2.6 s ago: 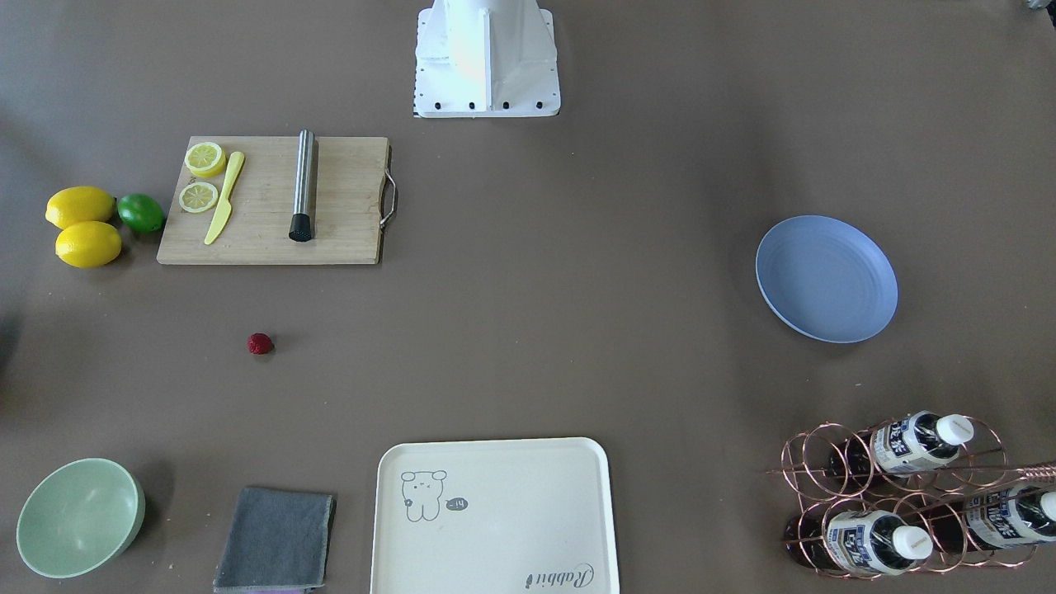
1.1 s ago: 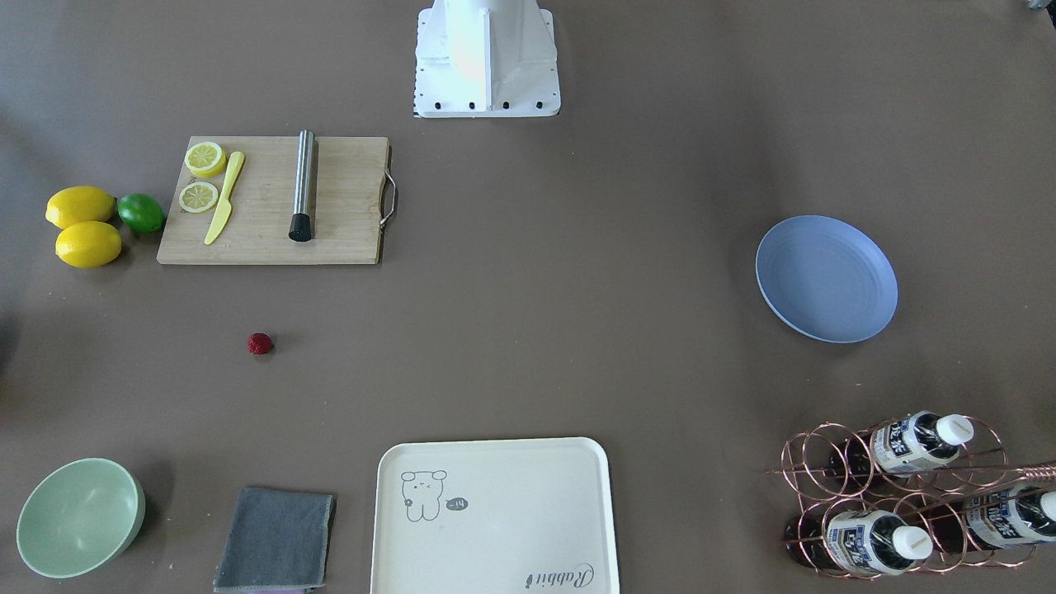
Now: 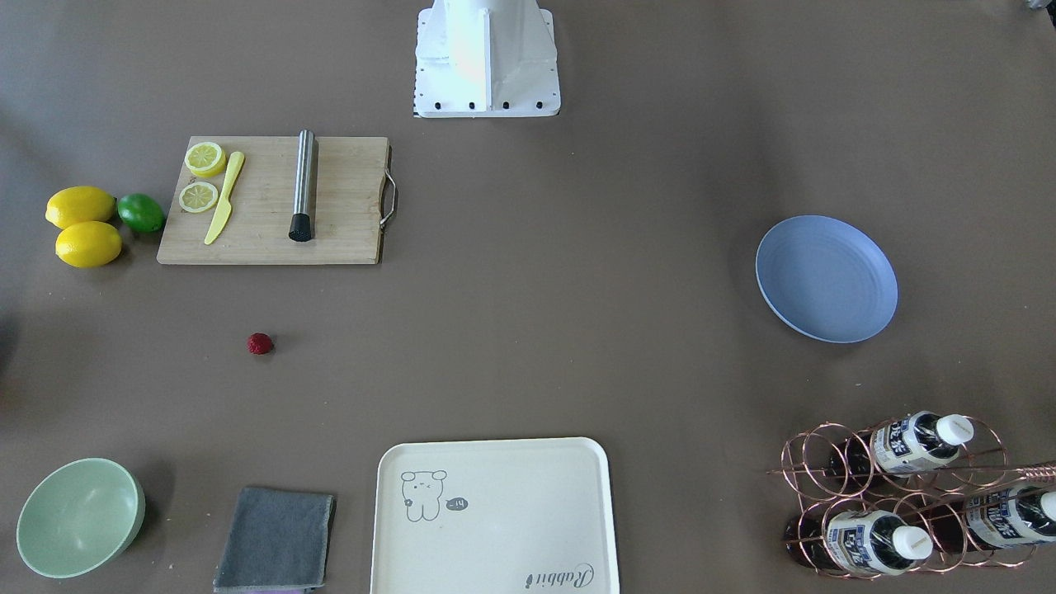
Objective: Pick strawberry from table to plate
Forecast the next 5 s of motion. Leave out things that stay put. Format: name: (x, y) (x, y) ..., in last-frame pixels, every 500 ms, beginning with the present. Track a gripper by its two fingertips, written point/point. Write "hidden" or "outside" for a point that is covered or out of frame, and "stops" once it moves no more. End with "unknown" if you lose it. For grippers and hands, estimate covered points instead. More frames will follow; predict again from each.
blue plate: (827, 279) (827, 279) (827, 279) (827, 279) (827, 279) (827, 279) (827, 279) (826, 279) (825, 279) (819, 277) (800, 267)
robot's left gripper: outside outside outside outside outside outside/(1030, 261) (970, 287)/(922, 272) (918, 289)/(874, 275) (894, 287)/(861, 274) (882, 284)/(865, 278) (864, 271)/(860, 269)

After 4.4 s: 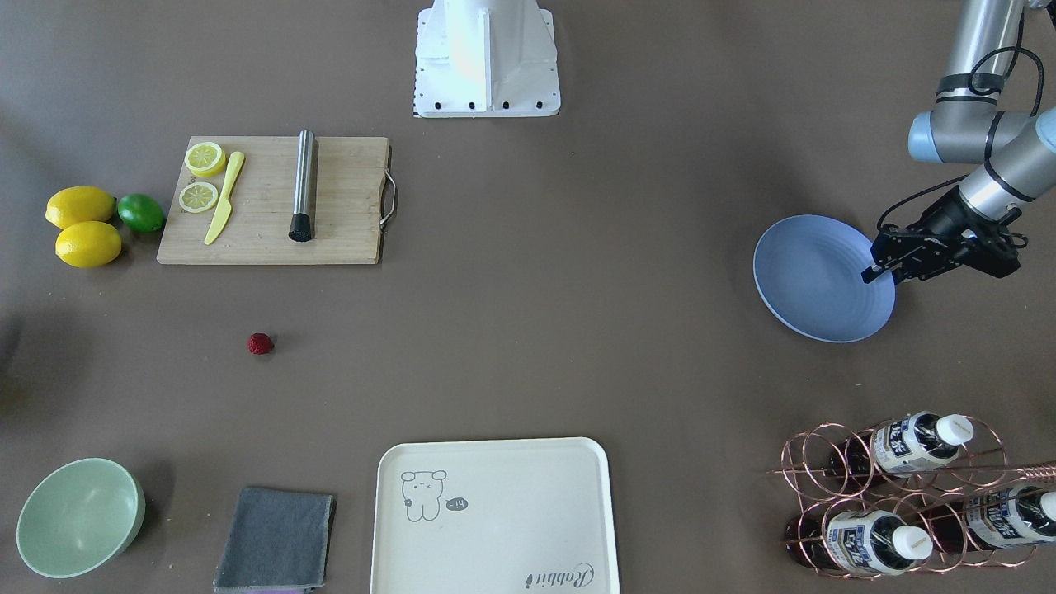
blue plate: (823, 279) (804, 269) (786, 258) (731, 260) (614, 251) (521, 240) (495, 238) (474, 237) (475, 240) stops
robot's left gripper: (888, 286)/(862, 276) (868, 275)/(864, 274) (849, 264)/(847, 263) (811, 266)/(808, 266) (684, 258)/(681, 258) (549, 227)/(546, 226) (535, 230)/(532, 230) (541, 234)/(538, 234) (555, 238)/(534, 235) (574, 239)/(525, 231) (572, 234)/(523, 225)
robot's right gripper: outside outside outside outside (56, 299)/outside (113, 304)/(48, 308) (199, 305)/(137, 308) (253, 301)/(192, 304) (268, 301)/(207, 305) (287, 328)/(225, 331) (289, 339)/(229, 340)

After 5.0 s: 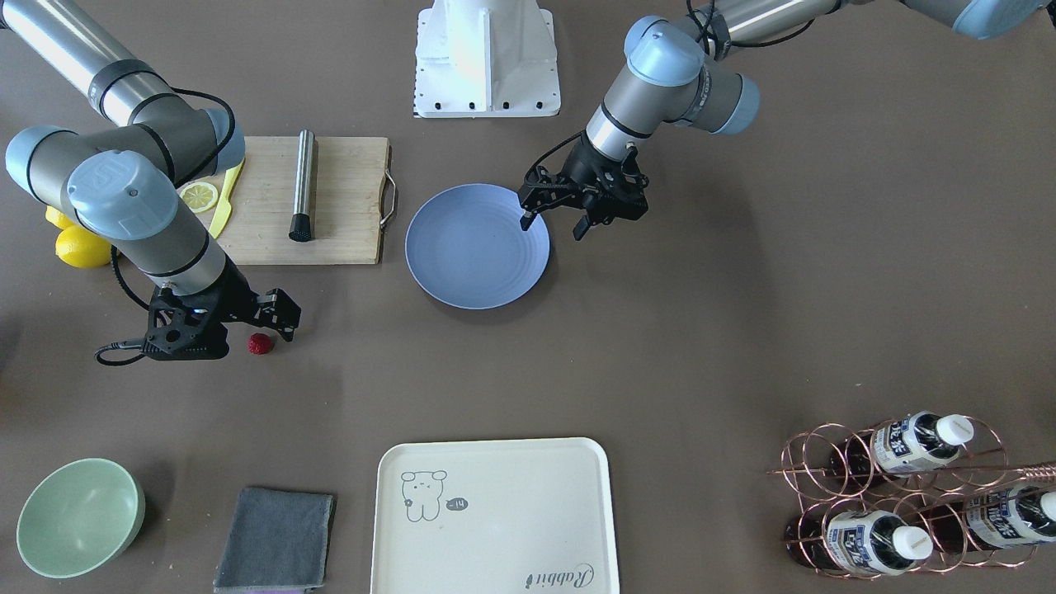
red strawberry: (259, 343) (265, 345) (271, 348) (324, 323) (385, 291) (430, 268) (472, 246) (478, 243) stops
robot's left gripper: (572, 235)/(523, 225) (578, 231)/(529, 221) (581, 233)/(532, 223) (666, 265)/(613, 251) (819, 290)/(757, 269) (928, 300)/(860, 280) (958, 299)/(890, 281) (987, 297)/(918, 280) (1002, 289)/(933, 272) outside/(1016, 247) outside
robot's right gripper: (289, 339)/(228, 340) (286, 343)/(239, 343) (287, 348)/(266, 348) (339, 321)/(317, 323) (424, 279)/(403, 282) (478, 246)/(459, 249) (483, 247)/(463, 250) (488, 239)/(467, 243) (498, 232)/(444, 240) (433, 238)/(372, 243) (243, 273)/(174, 278)

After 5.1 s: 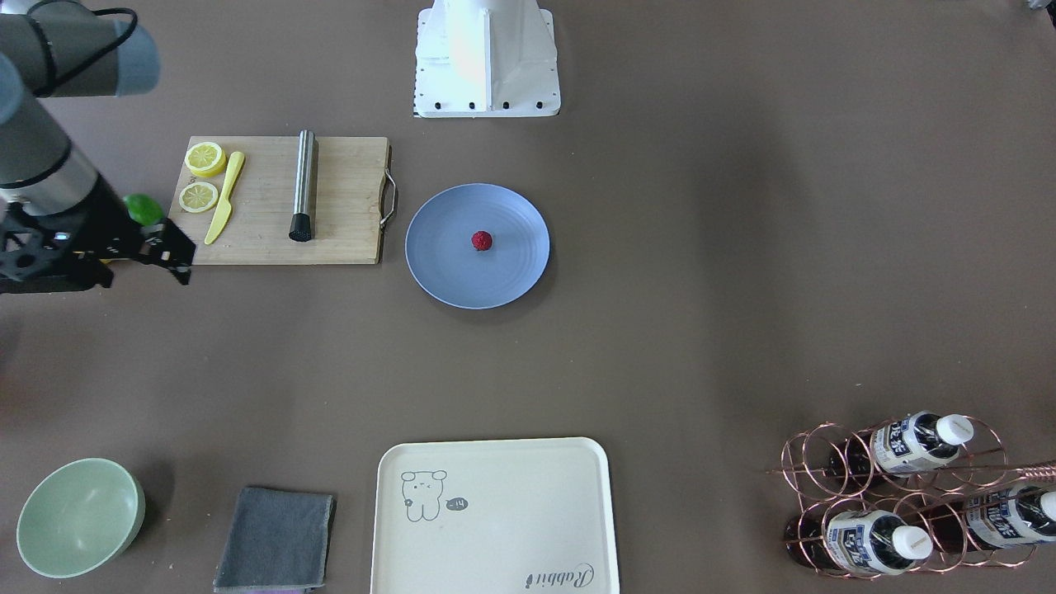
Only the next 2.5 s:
robot's right gripper: (188, 279)/(117, 282) outside outside outside stops

